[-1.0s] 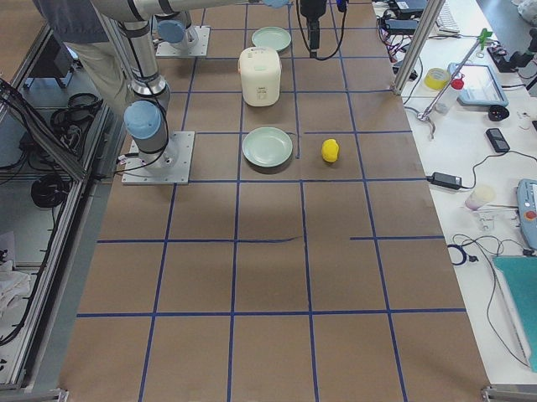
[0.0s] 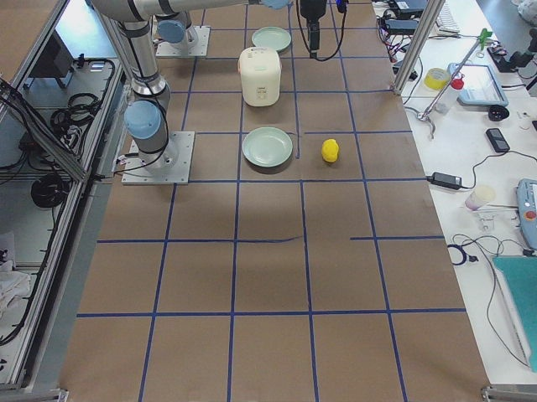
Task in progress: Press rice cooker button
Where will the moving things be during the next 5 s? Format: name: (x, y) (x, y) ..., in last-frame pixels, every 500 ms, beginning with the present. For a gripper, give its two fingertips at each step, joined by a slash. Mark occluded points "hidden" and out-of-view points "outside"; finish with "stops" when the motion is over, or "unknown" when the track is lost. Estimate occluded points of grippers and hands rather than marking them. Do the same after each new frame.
black robot gripper: (313, 58)/(315, 58) (312, 58)/(314, 58) (312, 58)/(313, 58) (304, 58)/(306, 58) (290, 56)/(292, 56) (279, 56)/(280, 56) (271, 61)/(273, 61) (264, 66)/(266, 66) stops

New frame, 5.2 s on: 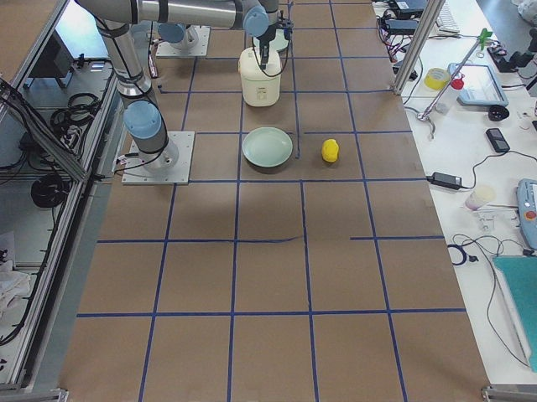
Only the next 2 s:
cream rice cooker lid: (259, 60) (259, 46) (258, 39) (258, 34) (258, 31)
black robot gripper: (263, 69)/(264, 69) (277, 62)/(279, 62) (287, 62)/(288, 62) (295, 63)/(297, 63) (300, 64)/(302, 64)

